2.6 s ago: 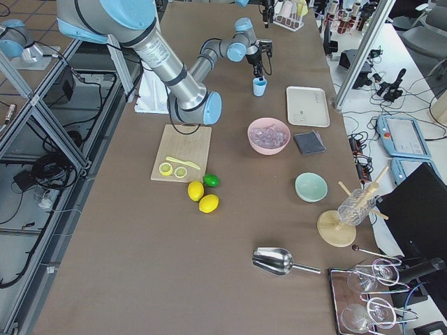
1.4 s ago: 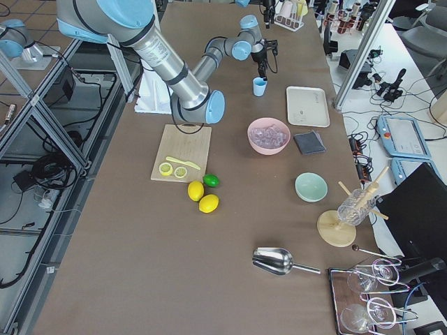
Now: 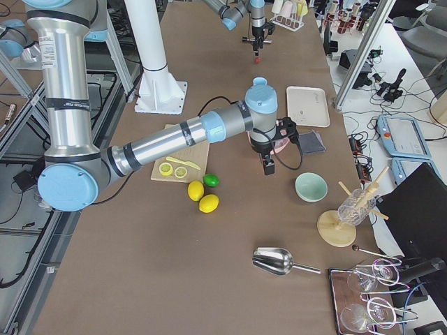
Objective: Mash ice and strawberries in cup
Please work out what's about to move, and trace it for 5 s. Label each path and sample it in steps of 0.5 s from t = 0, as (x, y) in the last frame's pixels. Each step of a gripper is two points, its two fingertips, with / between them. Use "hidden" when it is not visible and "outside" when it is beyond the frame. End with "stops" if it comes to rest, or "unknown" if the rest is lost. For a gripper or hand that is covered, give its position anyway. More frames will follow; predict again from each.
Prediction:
red strawberry: (257, 61) (257, 61) (257, 61) (257, 61) (257, 61) (257, 61) (258, 62) (260, 65) (262, 68) (261, 77) hidden
robot's left gripper: (260, 49)/(256, 56) (261, 52)/(257, 59) (260, 54)/(256, 61) (259, 57)/(257, 61) (258, 58)/(256, 62) (257, 59)/(256, 62) (260, 59)/(259, 61) (268, 59)/(266, 61) (263, 70)/(261, 72) (262, 76)/(260, 78) (262, 77)/(260, 80)
robot's right gripper: (258, 160)/(265, 180) (250, 180)/(256, 200) (238, 193)/(245, 214) (234, 202)/(242, 223) (236, 201)/(244, 222) (236, 201)/(245, 222) (236, 201)/(244, 222) (236, 201)/(244, 222) (235, 201)/(243, 222) (234, 201)/(241, 223) (232, 202)/(240, 223)

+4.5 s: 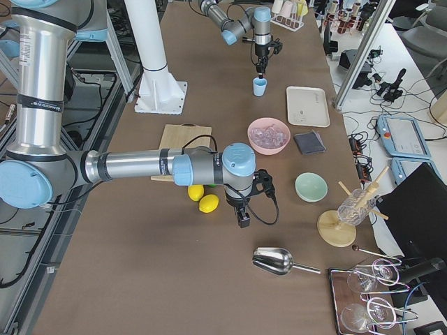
steel muddler with black tip: (256, 40) (256, 40) (256, 40) (256, 40) (256, 40) (256, 40) (256, 40) (256, 40) (262, 39) (269, 38) (273, 42)
robot's left gripper: (262, 76)/(260, 78) (262, 77)/(260, 80) (266, 69)/(263, 75) (278, 42)/(277, 48) (274, 30)/(273, 37) (270, 30)/(269, 37) (267, 35)/(265, 42) (265, 37)/(263, 44) (265, 41)/(264, 43) (272, 40)/(271, 42) (291, 36)/(290, 38)
robot's right gripper: (234, 202)/(241, 223) (232, 202)/(240, 223) (233, 202)/(240, 223) (235, 200)/(243, 222) (236, 198)/(245, 220) (239, 195)/(248, 217) (242, 190)/(251, 212) stops

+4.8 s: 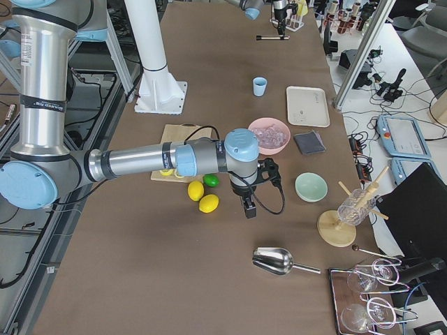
steel muddler with black tip: (272, 38) (274, 47) (275, 56) (275, 62) (275, 66) (275, 71) (275, 73) (277, 71) (282, 65) (280, 67) (275, 71)
robot's left gripper: (282, 38)/(281, 40) (295, 39)/(295, 41) (287, 55)/(286, 56) (290, 54)/(289, 55) (288, 60)/(288, 61) (285, 64)/(285, 66) (286, 67)/(285, 68) (286, 66)/(285, 68) (294, 57)/(293, 58) (292, 59)/(291, 61) (285, 66)/(284, 68)

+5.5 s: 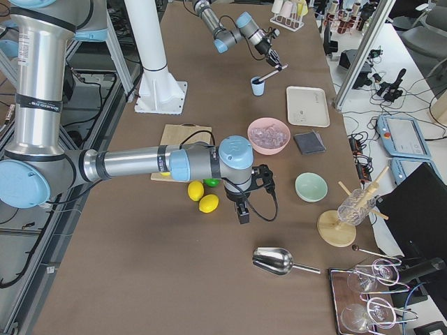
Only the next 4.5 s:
steel muddler with black tip: (271, 75) (280, 62) (285, 48) (280, 37) (268, 39) (257, 41) stops
robot's left gripper: (281, 69)/(280, 71) (290, 60)/(289, 62) (298, 46)/(297, 47) (291, 32)/(290, 34) (273, 35)/(273, 37) (265, 43)/(264, 44) (272, 30)/(270, 35) (279, 6)/(280, 10) outside outside
robot's right gripper: (235, 196)/(242, 219) (235, 196)/(242, 220) (235, 196)/(242, 219) (235, 195)/(242, 218) (236, 194)/(244, 217) (237, 196)/(245, 218) (237, 196)/(245, 219) (237, 198)/(244, 221) (238, 203)/(246, 226) (241, 207)/(248, 230)

